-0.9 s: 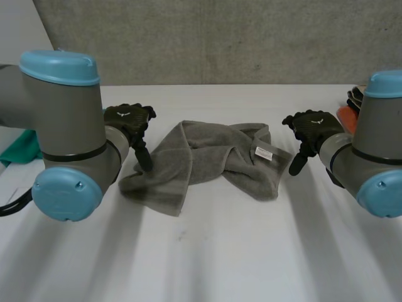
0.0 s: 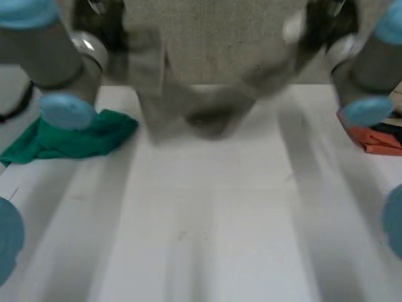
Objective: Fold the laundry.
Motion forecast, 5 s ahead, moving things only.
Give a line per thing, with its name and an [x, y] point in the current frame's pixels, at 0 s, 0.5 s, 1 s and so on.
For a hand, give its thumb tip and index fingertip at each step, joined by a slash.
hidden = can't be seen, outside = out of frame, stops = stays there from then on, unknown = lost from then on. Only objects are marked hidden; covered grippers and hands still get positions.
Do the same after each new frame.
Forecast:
grey towel: [207, 91] [207, 116] [207, 142] [195, 101] [199, 123] [210, 151] [218, 156] [223, 156] [231, 152] [233, 149] [225, 146]
left robot hand: [123, 49]/[124, 35] [138, 55]/[141, 39] [153, 60]/[158, 43] [146, 36]/[143, 20] [141, 105]/[141, 88] [147, 165]/[152, 146] [160, 178]/[168, 154] [146, 166]/[153, 151] [126, 135]/[135, 118] [117, 127]/[127, 104] [123, 150]/[136, 120]
right robot hand: [304, 48]/[303, 35] [317, 131]/[299, 98] [330, 213]/[295, 162] [300, 103]/[286, 81] [288, 116]/[281, 101] [285, 155]/[270, 136] [279, 158]/[253, 134] [282, 137]/[272, 123] [340, 137]/[330, 124] [367, 139]/[357, 127] [349, 146]/[340, 133]

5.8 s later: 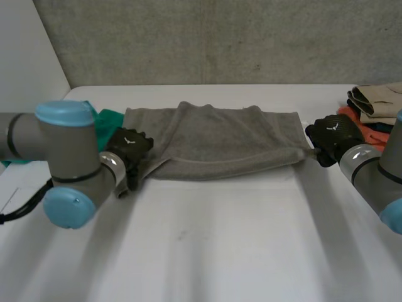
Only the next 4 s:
grey towel: [214, 142] [213, 142] [217, 148] [222, 155] [222, 161] [228, 150] [233, 99] [229, 99] [229, 167]
left robot hand: [133, 188]/[151, 145] [122, 181]/[131, 160] [91, 157]/[99, 140] [86, 163]/[95, 148] [94, 191]/[102, 178] [101, 153]/[108, 142] [97, 60]/[101, 50] [91, 108]/[97, 98] [100, 206]/[111, 195]
right robot hand: [319, 157]/[313, 144] [327, 151]/[323, 139] [348, 144]/[343, 133] [360, 153]/[352, 142] [358, 173]/[349, 163] [360, 151]/[352, 140] [368, 78]/[362, 65] [373, 107]/[364, 94] [373, 196]/[361, 187]

